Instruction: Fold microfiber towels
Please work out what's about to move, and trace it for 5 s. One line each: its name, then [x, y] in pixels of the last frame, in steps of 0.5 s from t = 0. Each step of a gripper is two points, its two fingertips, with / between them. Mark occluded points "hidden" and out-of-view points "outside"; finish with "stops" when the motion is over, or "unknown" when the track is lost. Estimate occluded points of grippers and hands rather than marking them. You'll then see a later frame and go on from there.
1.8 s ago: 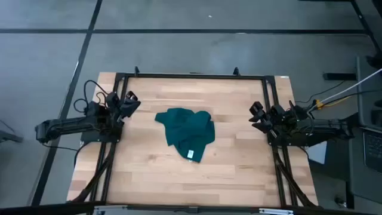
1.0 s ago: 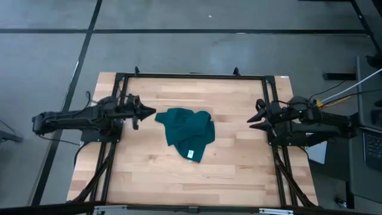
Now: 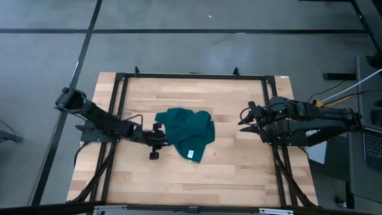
robot's left gripper: [170, 143]/[170, 146] [170, 139]/[169, 145] [173, 141]/[173, 146] [179, 147]/[179, 147] [178, 113]/[178, 113] [177, 91]/[177, 91] [178, 107]/[178, 107] [162, 79]/[162, 79] [177, 73]/[178, 78] [174, 94]/[174, 97] [172, 102]/[172, 104]
robot's right gripper: [240, 131]/[238, 125] [240, 131]/[238, 124] [240, 130]/[238, 124] [240, 131]/[238, 125] [241, 132]/[238, 126] [242, 135]/[238, 128] [244, 138]/[240, 132] [241, 139]/[237, 132] [234, 143]/[230, 133] [216, 150]/[214, 143] [207, 144]/[206, 139]

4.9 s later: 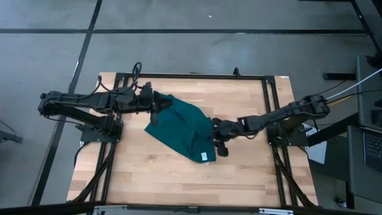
dark green towel: [183, 128] [183, 128] [183, 128] [183, 128] [182, 128] [180, 129] [178, 130] [177, 130] stops
robot's left gripper: [173, 101]/[173, 103] [164, 102]/[165, 104] [163, 103]/[163, 105] [162, 105]/[163, 107] [162, 108]/[162, 110] [161, 109]/[162, 111] [160, 111]/[161, 113] stops
robot's right gripper: [207, 145]/[206, 140] [206, 141]/[205, 135] [206, 138]/[206, 132] [204, 142]/[204, 139] [204, 141]/[204, 131] [200, 137]/[200, 135] [197, 143]/[196, 139] [196, 140]/[196, 138] [194, 141]/[194, 137] stops

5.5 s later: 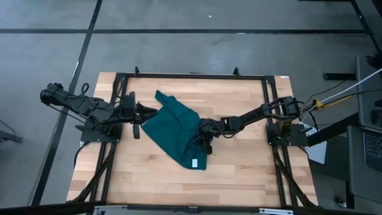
dark green towel: [175, 131] [175, 131] [178, 131] [185, 127] [195, 121] [197, 122] [198, 123] [198, 123] [198, 123] [198, 123] [194, 121]
robot's left gripper: [158, 111]/[158, 113] [155, 108]/[156, 110] [154, 107]/[155, 108] [157, 118]/[157, 118] [160, 125]/[160, 125] [163, 132]/[163, 132] [172, 151]/[172, 151] [163, 138]/[163, 138] [169, 142]/[169, 142] [167, 139]/[167, 139] [158, 123]/[158, 123]
robot's right gripper: [194, 144]/[194, 138] [196, 140]/[196, 139] [206, 124]/[206, 124] [215, 97]/[215, 97] [231, 92]/[231, 91] [241, 107]/[241, 107] [233, 130]/[238, 124] [220, 151]/[222, 144] [217, 149]/[215, 143] [219, 145]/[217, 139] [219, 141]/[217, 135]

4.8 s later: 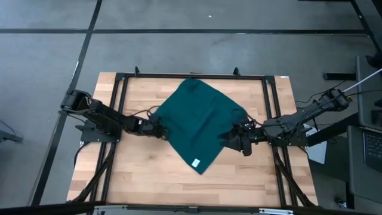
dark green towel: [198, 124] [188, 116] [188, 116] [188, 116] [185, 117] [174, 119] [174, 119] [174, 119] [174, 119] [181, 128] [181, 129]
robot's left gripper: [163, 131]/[163, 131] [159, 114]/[159, 114] [176, 138]/[176, 138] [184, 153]/[184, 153] [169, 164]/[169, 164] [143, 150]/[143, 150] [189, 140]/[189, 140] [198, 144]/[198, 144] [200, 146]/[200, 146] [209, 159]/[209, 159] [200, 146]/[200, 146]
robot's right gripper: [219, 143]/[217, 137] [218, 139]/[218, 132] [219, 132]/[223, 124] [230, 118]/[235, 111] [233, 116]/[236, 111] [233, 119]/[236, 113] [234, 121]/[236, 116] [240, 122]/[242, 116] [241, 122]/[242, 116] [241, 122]/[242, 116] [241, 133]/[241, 125]

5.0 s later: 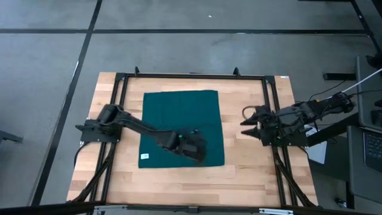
robot's left gripper: [200, 146]/[200, 146] [152, 164]/[152, 164] [140, 173]/[140, 175] [144, 172]/[145, 173] [137, 170]/[137, 170] [132, 170]/[132, 170] [134, 169]/[134, 169] [133, 170]/[133, 170] [132, 173]/[133, 174] [136, 172]/[137, 175] [140, 165]/[141, 169]
robot's right gripper: [241, 133]/[241, 125] [242, 147]/[239, 139] [244, 153]/[241, 144] [234, 164]/[231, 155] [225, 166]/[223, 158] [223, 167]/[222, 161] [224, 168]/[223, 159] [223, 166]/[222, 159] [221, 164]/[221, 164] stops

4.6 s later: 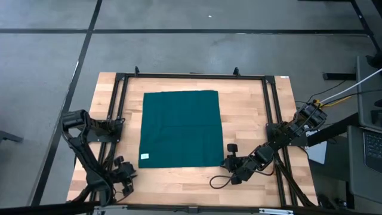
robot's left gripper: [136, 170]/[138, 174] [141, 166]/[142, 170] [143, 161]/[145, 165] [144, 160]/[146, 164] [142, 161]/[144, 164] [140, 165]/[142, 169] stops

